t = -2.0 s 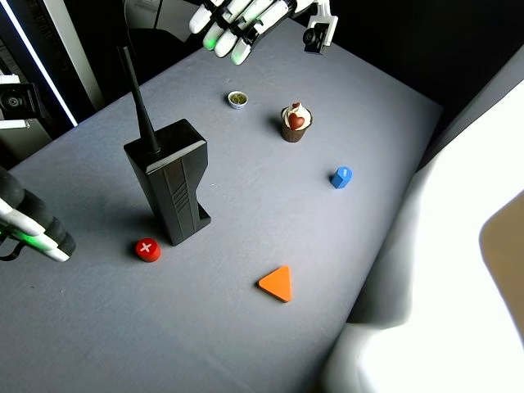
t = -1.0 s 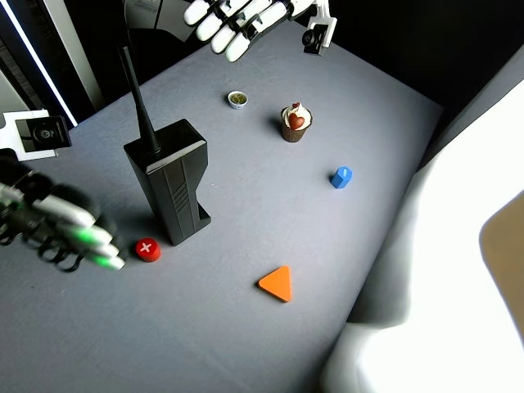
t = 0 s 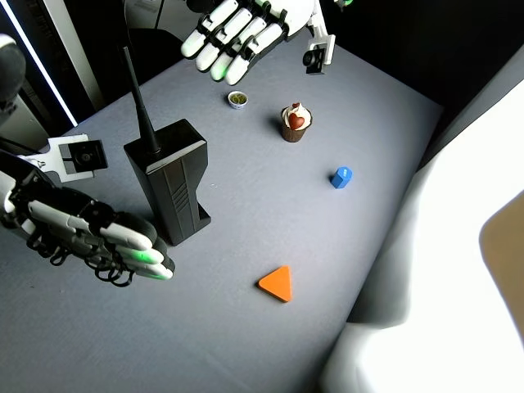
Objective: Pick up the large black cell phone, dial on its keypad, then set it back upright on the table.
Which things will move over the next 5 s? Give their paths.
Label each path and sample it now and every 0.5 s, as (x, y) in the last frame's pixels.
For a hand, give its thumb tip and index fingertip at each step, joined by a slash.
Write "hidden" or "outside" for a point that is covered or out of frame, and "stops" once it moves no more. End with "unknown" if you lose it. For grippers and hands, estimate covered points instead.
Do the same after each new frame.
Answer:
left robot hand: (16, 49)/(153, 241) (67, 47)/(181, 232) (112, 49)/(205, 224) (137, 63)/(216, 219) (162, 78)/(226, 213) (183, 89)/(235, 209) (187, 90)/(237, 207) (191, 94)/(237, 207) (193, 100)/(238, 207) (192, 100)/(238, 208) (184, 88)/(237, 210)
right robot hand: (191, 2)/(186, 53) (203, 5)/(204, 56) (212, 6)/(218, 59) (211, 5)/(216, 58) (210, 4)/(215, 57) (209, 2)/(214, 57) stops

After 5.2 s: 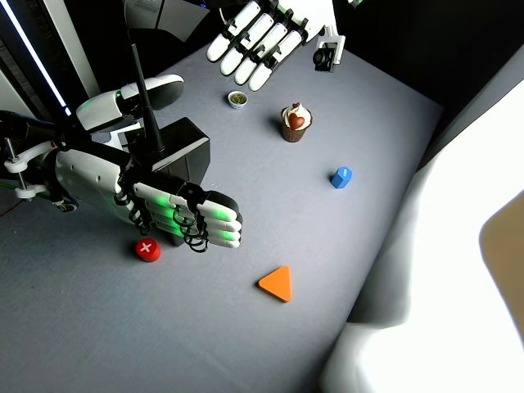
large black cell phone: (173, 174) (172, 174) (171, 175) (171, 175) (170, 175) (170, 172) (161, 157) (147, 132) (136, 112) (139, 104) (141, 98)
left robot hand: (181, 84)/(237, 210) (183, 87)/(237, 213) (186, 102)/(235, 223) (185, 106)/(233, 216) (188, 107)/(219, 151) (187, 105)/(206, 122) (173, 82)/(193, 97) (151, 46)/(172, 60) (134, 16)/(155, 27) (137, 7)/(158, 12) (139, 0)/(160, 0)
right robot hand: (206, 2)/(210, 58) (203, 0)/(206, 56) (202, 0)/(204, 56) (201, 0)/(201, 56) (201, 0)/(201, 56) (201, 0)/(201, 57) (220, 20)/(214, 63) (253, 52)/(237, 72) (275, 81)/(249, 80) (252, 91)/(221, 88) (235, 101)/(200, 97)

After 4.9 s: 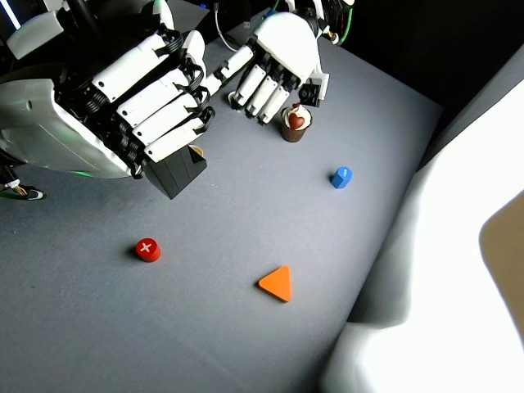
large black cell phone: (141, 98) (141, 98) (140, 97) (140, 99) (140, 101) (140, 103) (139, 106) (132, 109) (134, 113) (136, 120) (141, 135)
left robot hand: (139, 0)/(160, 0) (139, 0)/(161, 2) (139, 0)/(160, 0) (139, 0)/(161, 4) (139, 0)/(161, 7) (139, 0)/(161, 10) (140, 3)/(162, 13) (139, 8)/(159, 16) (138, 10)/(158, 14) (137, 24)/(154, 25) (146, 56)/(159, 58)
right robot hand: (234, 100)/(199, 95) (238, 106)/(205, 103) (218, 106)/(185, 93) (226, 107)/(192, 97) (235, 110)/(201, 103) (243, 117)/(212, 113) (218, 118)/(186, 103) (226, 108)/(198, 93) (245, 80)/(224, 63) (227, 52)/(216, 51) (198, 25)/(214, 99)

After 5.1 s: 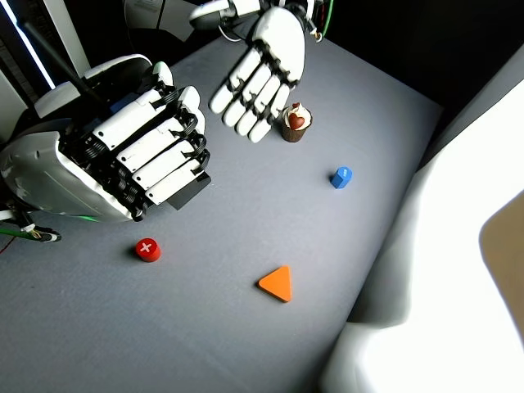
large black cell phone: (142, 138) (144, 137) (146, 143) (149, 151) (151, 149) (151, 145) (147, 140) (151, 138) (154, 137) (152, 139) (149, 142)
left robot hand: (148, 63)/(161, 65) (149, 66)/(163, 63) (150, 76)/(165, 71) (152, 87)/(168, 81) (150, 94)/(165, 88) (145, 92)/(159, 84) (138, 84)/(152, 75) (143, 82)/(157, 74) (149, 81)/(162, 72) (146, 82)/(159, 74) (142, 85)/(154, 77)
right robot hand: (192, 20)/(214, 109) (193, 29)/(214, 118) (206, 31)/(226, 127) (222, 31)/(241, 134) (216, 25)/(230, 132) (201, 32)/(217, 132) (198, 43)/(213, 135) (216, 43)/(233, 133) (234, 43)/(252, 131) (239, 40)/(257, 129) (240, 37)/(260, 128)

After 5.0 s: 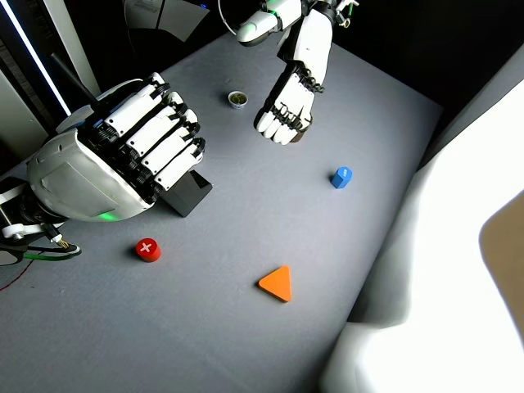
large black cell phone: (149, 142) (147, 143) (147, 144) (147, 142) (152, 138) (158, 137) (167, 135) (177, 133) (180, 132) stops
left robot hand: (142, 85)/(154, 77) (141, 88)/(154, 80) (141, 90)/(155, 82) (140, 87)/(154, 78) (149, 83)/(162, 74) (158, 80)/(171, 71) (169, 76)/(183, 66) (179, 72)/(194, 62) (180, 70)/(196, 60) (180, 70)/(196, 59) (174, 68)/(223, 67)
right robot hand: (240, 37)/(260, 128) (249, 40)/(269, 129) (259, 47)/(276, 131) (262, 46)/(279, 130) (259, 45)/(276, 129) (260, 47)/(276, 130) (261, 48)/(277, 130) stops

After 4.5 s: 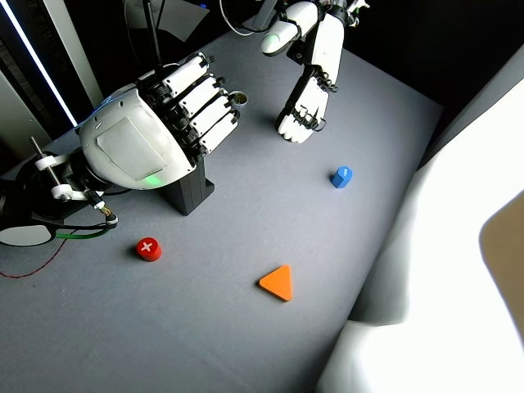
large black cell phone: (180, 132) (182, 130) (184, 128) (183, 129) (178, 131) (174, 134) (169, 136) (164, 133) (157, 129) (155, 133) (153, 138)
left robot hand: (180, 70)/(196, 59) (174, 68)/(223, 67) (168, 66)/(250, 75) (160, 58)/(263, 81) (156, 56)/(261, 80) (151, 56)/(256, 80) (142, 54)/(249, 78) (127, 44)/(239, 67) (112, 36)/(228, 57) (119, 50)/(233, 75) (125, 63)/(237, 93)
right robot hand: (264, 49)/(280, 131) (263, 50)/(280, 131) (262, 51)/(279, 131) (259, 52)/(277, 131) (253, 52)/(272, 131) (249, 52)/(269, 132) (246, 52)/(265, 133) stops

